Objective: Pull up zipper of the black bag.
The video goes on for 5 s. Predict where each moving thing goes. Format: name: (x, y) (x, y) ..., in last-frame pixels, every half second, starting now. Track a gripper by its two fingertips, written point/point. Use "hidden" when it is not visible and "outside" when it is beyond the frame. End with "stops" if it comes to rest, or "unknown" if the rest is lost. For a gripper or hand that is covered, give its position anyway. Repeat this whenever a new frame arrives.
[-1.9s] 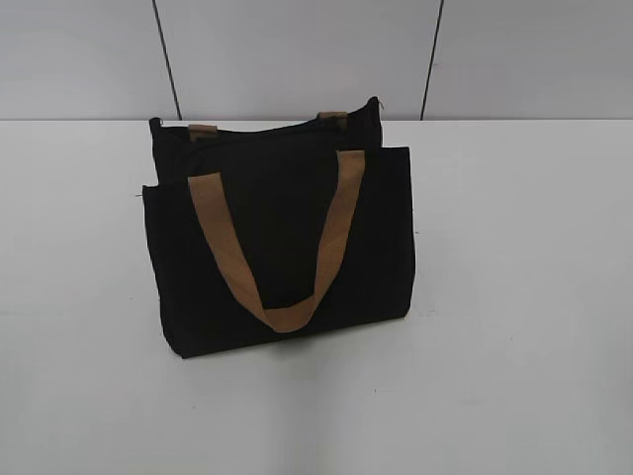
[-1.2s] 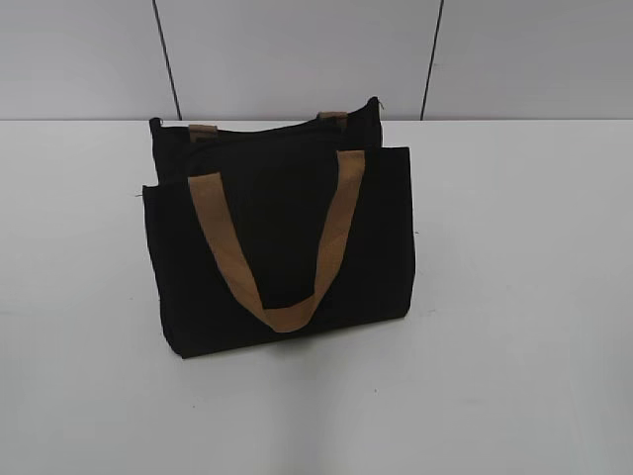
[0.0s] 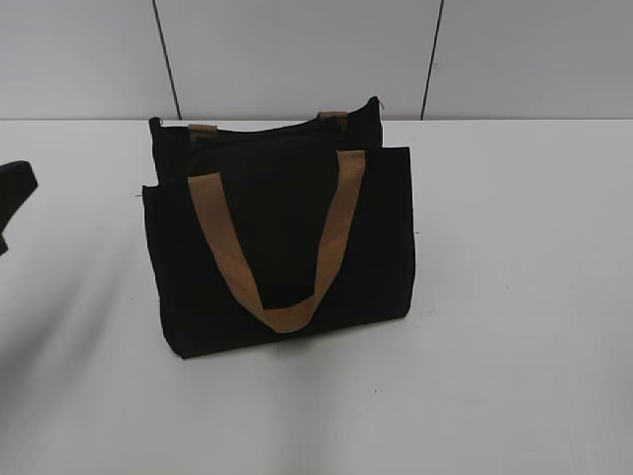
silver zipper pull with ring: hidden hidden hidden hidden hidden hidden hidden hidden (106, 128) (116, 137) (129, 149)
robot's left gripper: outside/(26, 175) (100, 244)/(129, 254) (135, 252)/(159, 264) (147, 254)/(175, 269) (152, 249)/(179, 263) (164, 242)/(188, 255) (171, 247)/(189, 256) (179, 250)/(180, 250) (124, 164)/(124, 164) (78, 114)/(78, 114) (71, 117)/(71, 117)

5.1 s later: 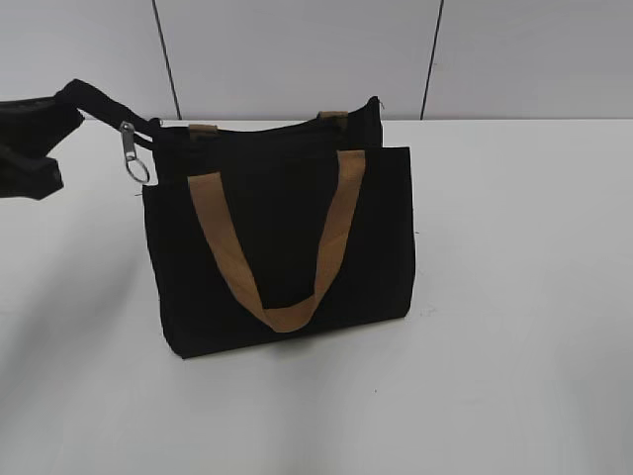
silver zipper pull with ring: (132, 151) (130, 146) (131, 147) (131, 144) (133, 137) (134, 131) (136, 130) (134, 131) (126, 138) (161, 138) (211, 137)
robot's left gripper: (66, 110)/(66, 110) (69, 107)/(69, 107) (70, 107)/(70, 107) (70, 106)/(70, 106) (69, 88)/(69, 88) (69, 86)/(69, 86) (72, 85)/(72, 85) (72, 88)/(73, 88) (79, 154)/(80, 154) (81, 172)/(81, 172) (72, 201)/(73, 201)
robot's right gripper: outside (551, 289)/(577, 249) (355, 211)/(378, 175) (159, 236)/(185, 199) (122, 188)/(148, 161) (135, 171)/(159, 149) (133, 166)/(153, 149) (146, 144)/(146, 144) (130, 128)/(130, 128) (204, 99)/(204, 99) (240, 121)/(240, 121)

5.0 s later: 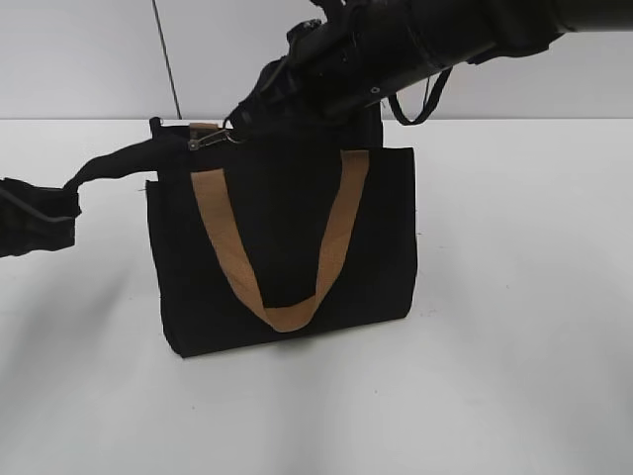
silver zipper pull with ring: (215, 137) (277, 131) (353, 117) (346, 133) stops
robot's left gripper: (72, 203)/(72, 203) (68, 214)/(69, 214) (68, 215)/(68, 215) (38, 225)/(67, 224) outside/(26, 239) outside outside stops
robot's right gripper: (243, 124)/(243, 124) (312, 104)/(312, 104) (376, 103)/(376, 103) (359, 126)/(388, 117) (406, 125)/(443, 112) (485, 187)/(527, 165) outside outside stops

